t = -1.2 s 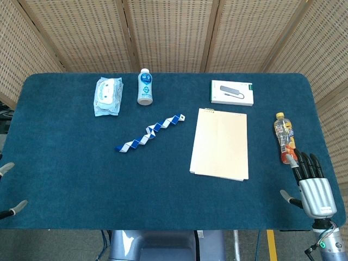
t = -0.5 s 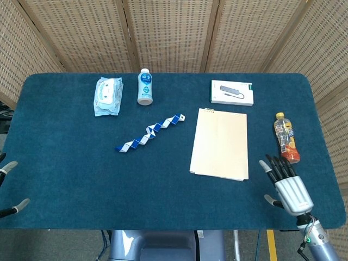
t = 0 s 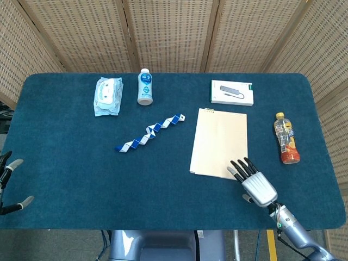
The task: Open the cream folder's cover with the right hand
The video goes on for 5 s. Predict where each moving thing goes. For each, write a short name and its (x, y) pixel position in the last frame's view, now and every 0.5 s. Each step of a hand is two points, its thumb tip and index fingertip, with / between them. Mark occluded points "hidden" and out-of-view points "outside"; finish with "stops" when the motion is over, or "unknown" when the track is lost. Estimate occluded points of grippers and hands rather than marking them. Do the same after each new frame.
right robot hand: (243, 196)/(228, 167) (238, 188)/(223, 163) (238, 186)/(225, 161) (238, 183)/(225, 160) (237, 181)/(224, 158) (234, 180)/(221, 157) (232, 171)/(222, 151) (231, 170)/(219, 151) (228, 169)/(218, 154) (228, 169)/(220, 156) (229, 173)/(222, 162)

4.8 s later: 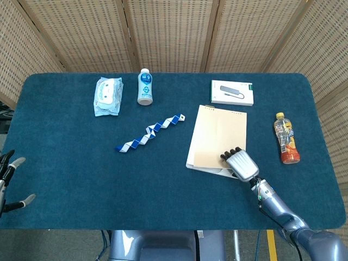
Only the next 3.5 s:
cream folder: (218, 141) (219, 154) (220, 178) (223, 192) (224, 195) (225, 182) (228, 165) (226, 166)
left robot hand: (35, 195)/(25, 158) (36, 196)/(26, 159) (37, 196)/(28, 160) (37, 196)/(29, 160) (38, 195)/(30, 159) (39, 192)/(29, 155) (41, 187)/(33, 152) (45, 187)/(38, 151)
right robot hand: (228, 170)/(221, 158) (229, 178)/(223, 167) (233, 200)/(226, 192) (238, 216)/(230, 209) (236, 187)/(229, 181) (236, 139)/(232, 130) (249, 112)/(248, 98) (251, 123)/(254, 91)

